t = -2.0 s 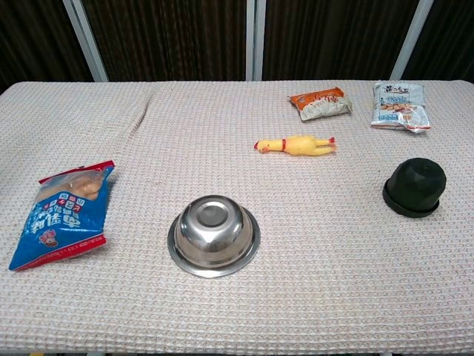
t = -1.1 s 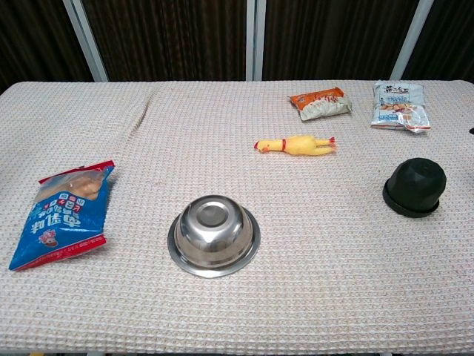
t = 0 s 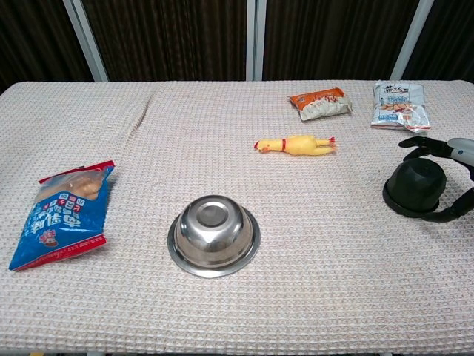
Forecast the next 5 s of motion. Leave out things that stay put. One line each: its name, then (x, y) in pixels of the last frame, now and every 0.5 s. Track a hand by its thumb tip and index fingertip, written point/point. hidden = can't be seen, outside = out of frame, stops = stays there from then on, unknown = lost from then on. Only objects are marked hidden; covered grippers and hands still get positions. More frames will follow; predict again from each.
black dice cup cover: (416, 185) (416, 183) (416, 179) (433, 131) (451, 77) (458, 63) (456, 32) (456, 115) (327, 135) (369, 134) (414, 121)
black dice cup base tray: (411, 197) (410, 197) (410, 191) (425, 144) (444, 90) (452, 78) (451, 48) (449, 125) (320, 148) (362, 146) (406, 134)
right robot hand: (423, 217)/(399, 145) (415, 217)/(393, 149) (415, 211)/(393, 143) (428, 165)/(410, 112) (450, 115)/(428, 59) (460, 103)/(435, 45) (461, 73)/(434, 15) (456, 148)/(433, 96) (329, 172)/(300, 118) (369, 168)/(343, 117) (413, 156)/(388, 106)

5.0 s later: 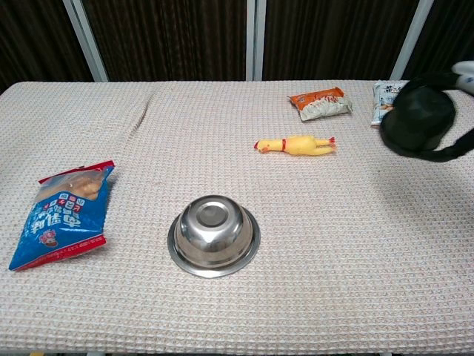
black dice cup cover: (420, 119) (333, 149) (438, 153) (411, 175) (408, 178) (410, 184) (410, 186) (410, 185) (410, 172) (459, 156) (469, 175)
black dice cup base tray: (412, 132) (327, 162) (430, 162) (405, 185) (403, 190) (404, 197) stops
right robot hand: (418, 154)/(394, 104) (335, 185)/(307, 133) (435, 184)/(412, 137) (411, 205)/(387, 159) (410, 208)/(385, 155) (413, 215)/(384, 148) (420, 209)/(390, 131) (416, 202)/(389, 129) (418, 186)/(393, 113) (473, 171)/(454, 97) (473, 187)/(470, 108)

